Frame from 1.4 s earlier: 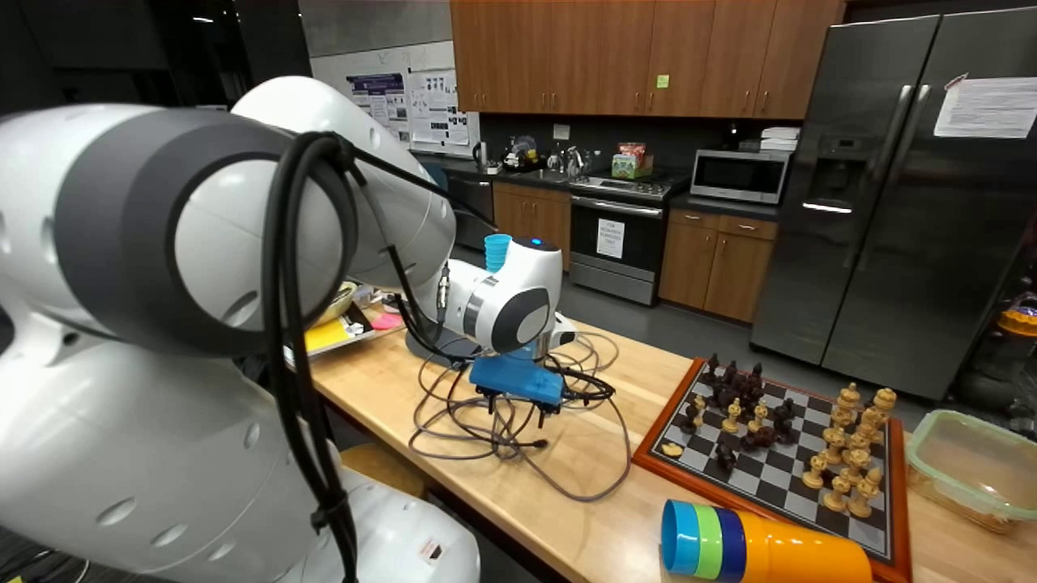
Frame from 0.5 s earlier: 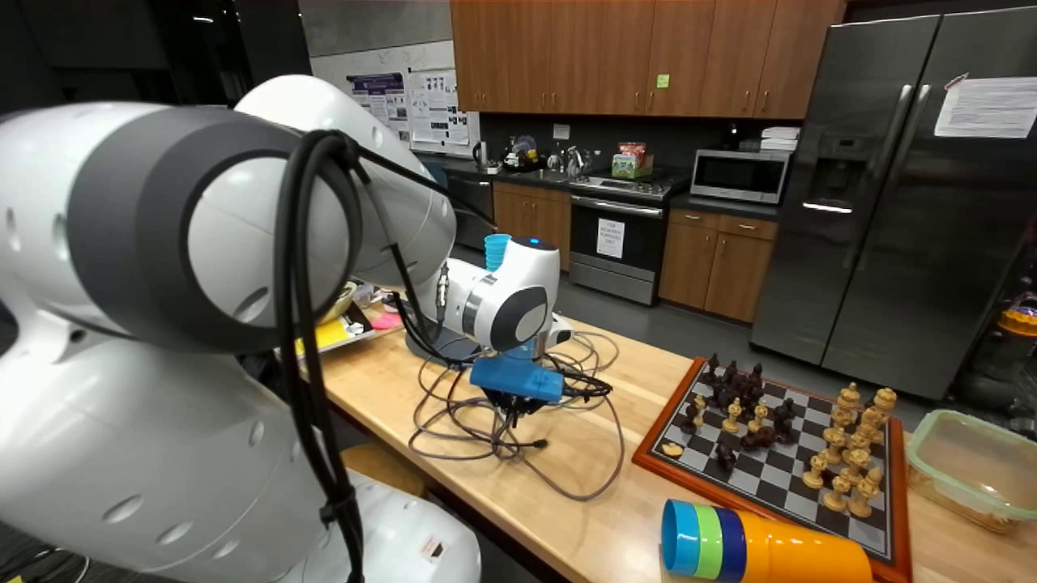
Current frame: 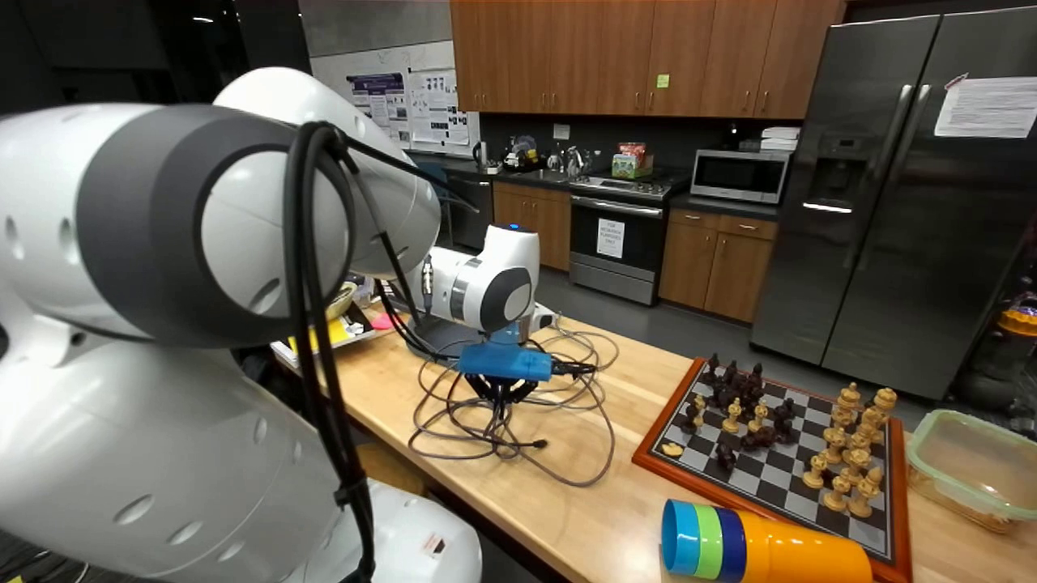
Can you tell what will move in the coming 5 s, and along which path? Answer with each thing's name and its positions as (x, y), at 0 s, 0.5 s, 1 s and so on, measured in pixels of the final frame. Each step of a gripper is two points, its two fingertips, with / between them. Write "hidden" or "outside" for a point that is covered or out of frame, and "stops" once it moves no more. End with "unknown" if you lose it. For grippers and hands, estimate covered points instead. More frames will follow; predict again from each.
long grey cable: (512, 408) (510, 398) (509, 388) (507, 378) stops
gripper: (501, 417)/(497, 417) (487, 386)/(483, 386) (469, 364)/(466, 364) (460, 335)/(457, 336) (461, 313)/(457, 314) (468, 292)/(465, 293) (463, 254)/(460, 255) (441, 232)/(439, 233) (441, 233)/(438, 234) (463, 258)/(460, 259) (475, 299)/(473, 300)

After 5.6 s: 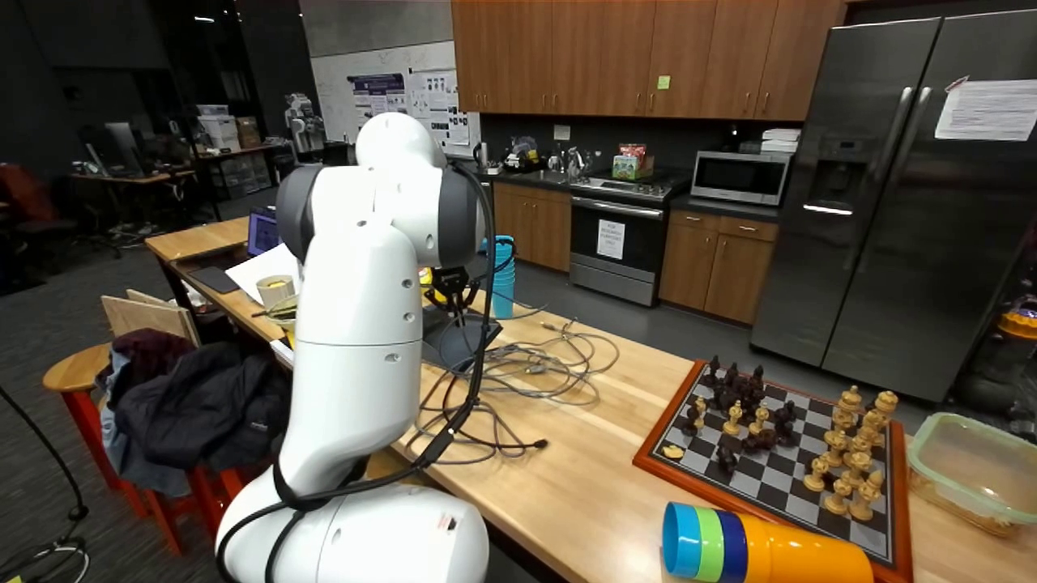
gripper: (462, 326)/(460, 327) (455, 336)/(444, 338) (451, 334)/(422, 341) (424, 331)/(394, 342) (410, 330)/(399, 336) (413, 327)/(413, 327) (445, 306)/(444, 306) (453, 302)/(453, 302) (433, 311)/(433, 312) (420, 308)/(420, 309) (407, 281)/(407, 281)

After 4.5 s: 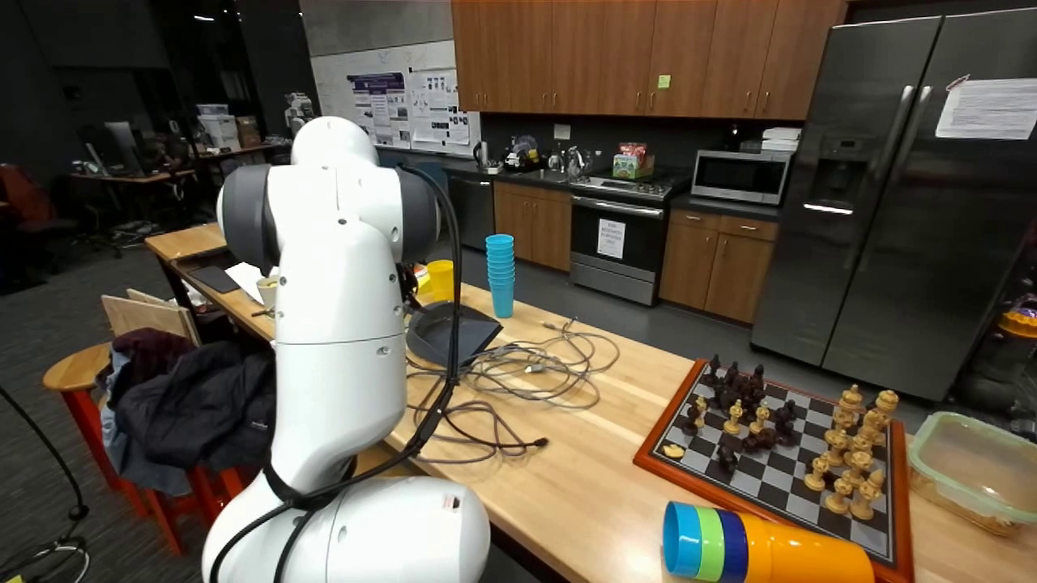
gripper: (419, 308)/(419, 308) (406, 278)/(406, 278) (392, 235)/(392, 235) (398, 237)/(395, 242) (443, 258)/(422, 275) (498, 298)/(458, 314) (525, 363)/(480, 371) (515, 400)/(471, 392) (529, 411)/(492, 393) (543, 434)/(508, 412) (544, 435)/(508, 415)

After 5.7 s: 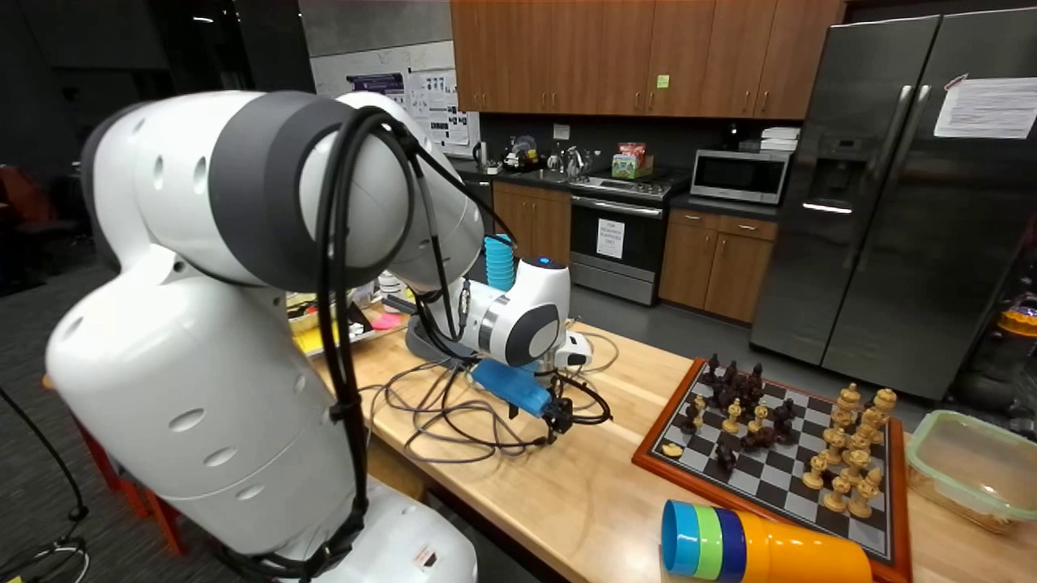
black cable: (478, 415) (478, 415) (477, 415) (475, 412) (480, 401) (493, 389) (505, 376) (511, 368) (511, 361) (508, 353) (501, 356)
gripper: (551, 441)/(515, 418) (550, 447)/(516, 425) (537, 448)/(522, 438) (531, 440)/(526, 437) (540, 396)/(535, 394) (567, 347)/(562, 345) (584, 331)/(578, 330) (592, 314)/(586, 312) (583, 293)/(577, 292) (570, 271)/(564, 271) (564, 260)/(559, 259)

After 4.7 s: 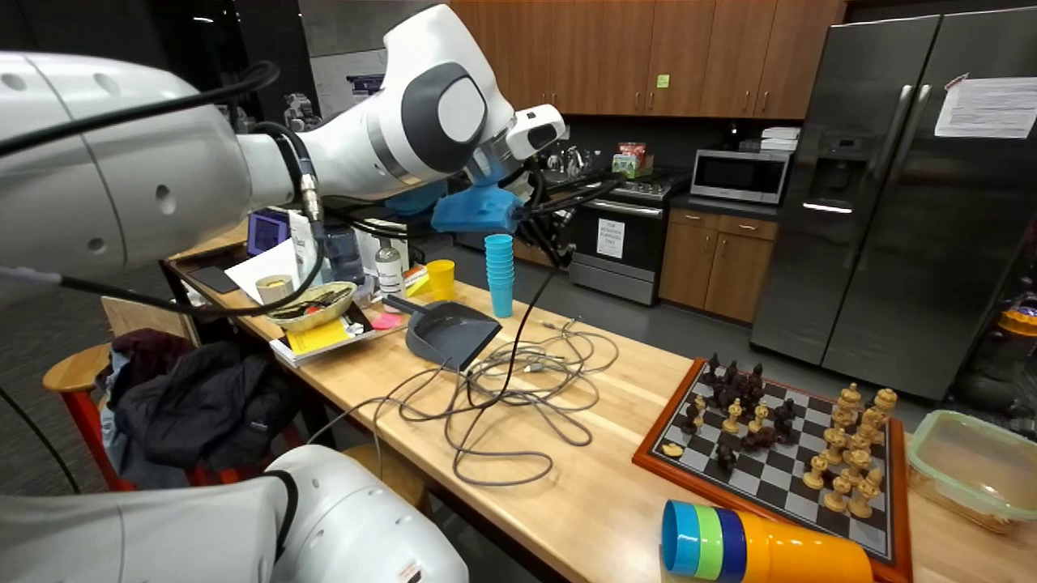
black cable: (507, 350) (497, 360) (487, 370) (479, 379) (492, 380) (513, 372) (522, 361) (523, 360) (548, 421) stops
gripper: (568, 265)/(562, 264) (561, 265)/(556, 264) (543, 302)/(538, 302) (532, 319)/(527, 319) (559, 320)/(554, 320) (593, 295)/(587, 295) (607, 270)/(584, 273) (624, 268)/(580, 273) (606, 287)/(561, 289) (573, 322)/(525, 320) (536, 371)/(488, 364)

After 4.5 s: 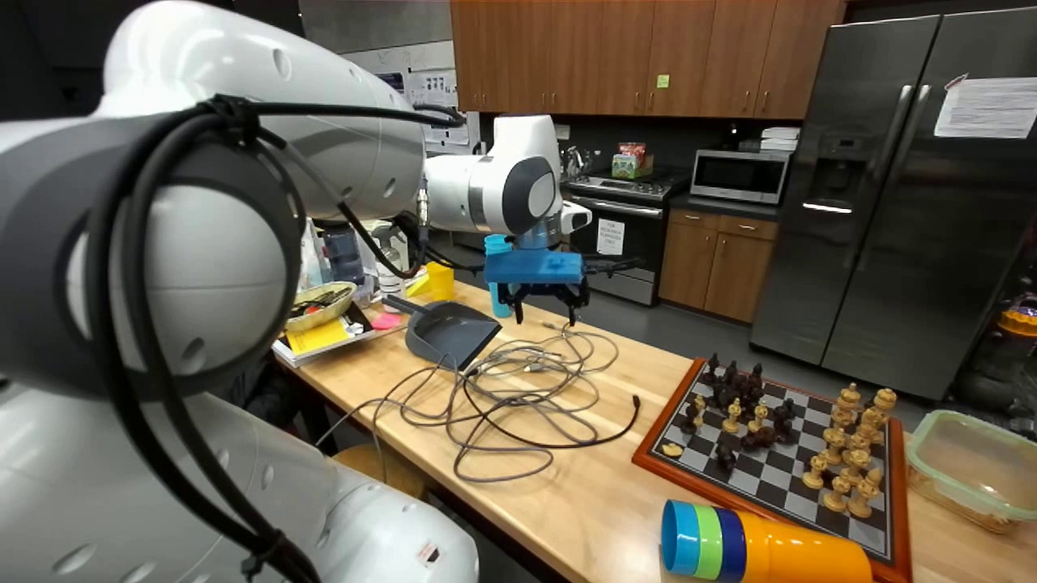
gripper: (571, 325)/(523, 324) (533, 374)/(485, 366) (505, 403)/(457, 405) (494, 414)/(453, 429) (498, 418)/(469, 441) (498, 413)/(475, 439) (497, 410)/(471, 432) (505, 414)/(477, 433) (514, 421)/(488, 437) (508, 430)/(498, 436) (505, 429)/(503, 430)

